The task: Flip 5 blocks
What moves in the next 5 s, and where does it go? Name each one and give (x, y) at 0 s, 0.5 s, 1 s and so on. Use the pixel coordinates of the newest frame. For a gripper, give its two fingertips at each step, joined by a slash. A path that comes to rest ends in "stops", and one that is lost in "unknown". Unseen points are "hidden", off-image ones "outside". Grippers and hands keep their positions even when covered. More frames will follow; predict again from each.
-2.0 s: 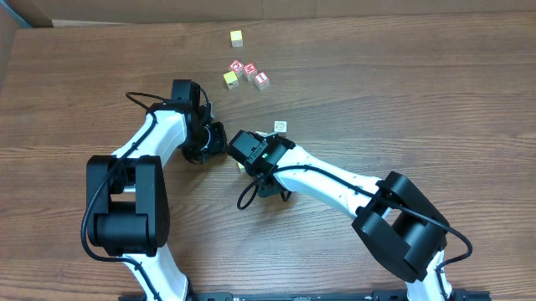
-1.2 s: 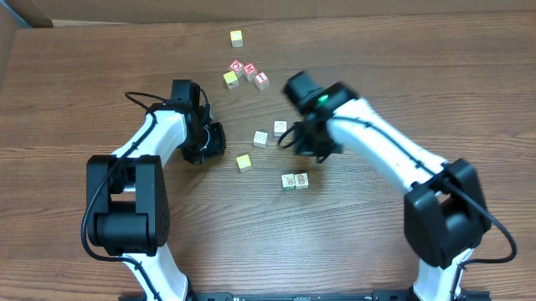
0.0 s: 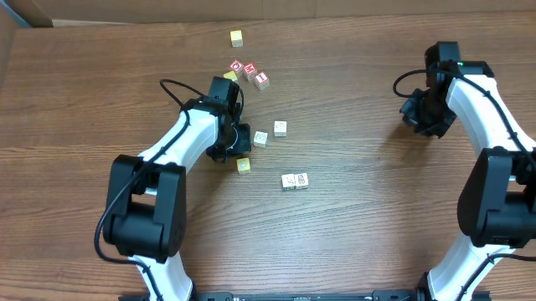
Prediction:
robot's left gripper: (240, 150)/(240, 150) (220, 150)/(242, 145) (239, 160)/(261, 158) (234, 164)/(252, 162) (236, 165)/(250, 163) (239, 163)/(250, 162) (219, 160)/(260, 155) (231, 162)/(255, 159) (238, 168)/(253, 167) (242, 170)/(247, 169) (243, 163)/(250, 162)
robot's right gripper: (409, 124)/(417, 130) (404, 110)/(436, 133) stops

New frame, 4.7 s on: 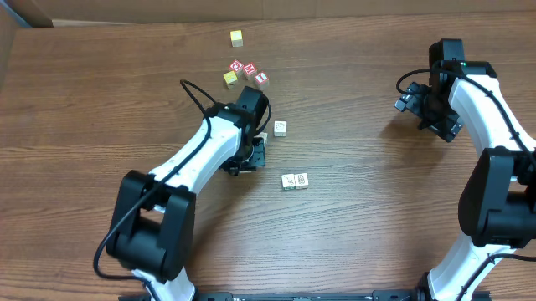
robot's left gripper: (241, 166)/(247, 166) (255, 169)/(261, 169) (268, 184)/(275, 183) (266, 186)/(273, 184) (267, 187)/(274, 185) (267, 190)/(277, 188) (267, 182)/(281, 180) (268, 176)/(269, 176) (255, 179)/(255, 179) (249, 176)/(249, 176) (261, 191)/(261, 191)

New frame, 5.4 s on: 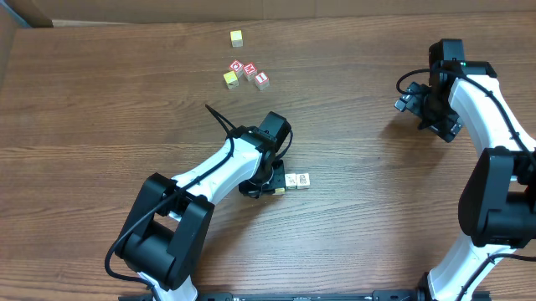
robot's left gripper: (268, 190)/(268, 190) (258, 194)/(258, 194) (274, 202)/(274, 202) (279, 196)/(279, 196) (279, 192)/(279, 192) (273, 184)/(273, 184) (265, 179)/(265, 179) (268, 184)/(268, 184) (255, 161)/(274, 160) (249, 104)/(271, 106) (257, 135)/(270, 138)

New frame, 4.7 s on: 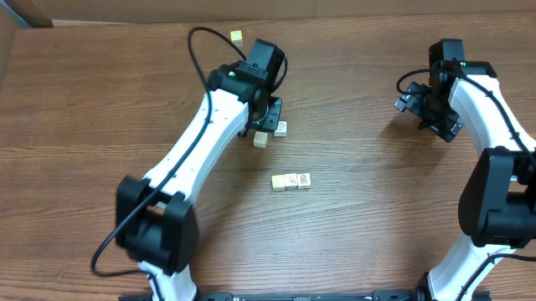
robot's left gripper: (252, 119)/(270, 122) (259, 140)/(269, 142) (253, 135)/(269, 138) (217, 130)/(232, 127) (170, 145)/(201, 129) stops
robot's right gripper: (405, 110)/(437, 133) (405, 110)/(437, 133) (405, 110)/(437, 133) (405, 110)/(437, 133) (399, 105)/(430, 128) (341, 113)/(357, 122) (270, 121)/(295, 122) (277, 131)/(292, 131) (283, 129)/(293, 129) (254, 151)/(263, 151) (239, 187)/(248, 185)

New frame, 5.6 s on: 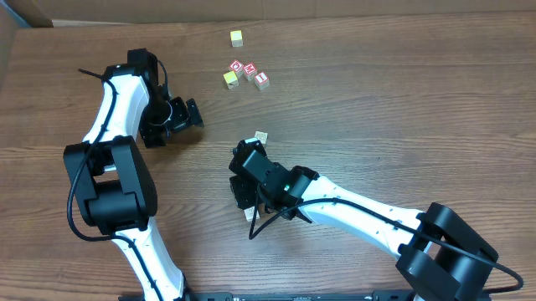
robot's right gripper: (234, 189)/(252, 183) (233, 217)/(254, 210) (239, 211)/(254, 206) (242, 213)/(260, 207) (247, 200)/(257, 198) (254, 181)/(266, 178) (248, 180)/(267, 176) (247, 168)/(255, 166) (252, 177)/(257, 176) (256, 181)/(263, 179) (251, 181)/(256, 180)

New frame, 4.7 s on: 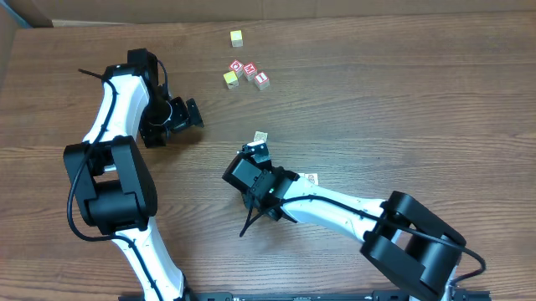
robot's right gripper: (255, 182)/(262, 180) (264, 192)/(266, 191) (268, 197)/(269, 197) (270, 198)/(271, 198) (270, 197)/(270, 197) (272, 197)/(272, 197) (274, 194)/(274, 194) (274, 192)/(274, 192) (269, 196)/(274, 196) (233, 174)/(259, 170) (247, 100)/(281, 103)

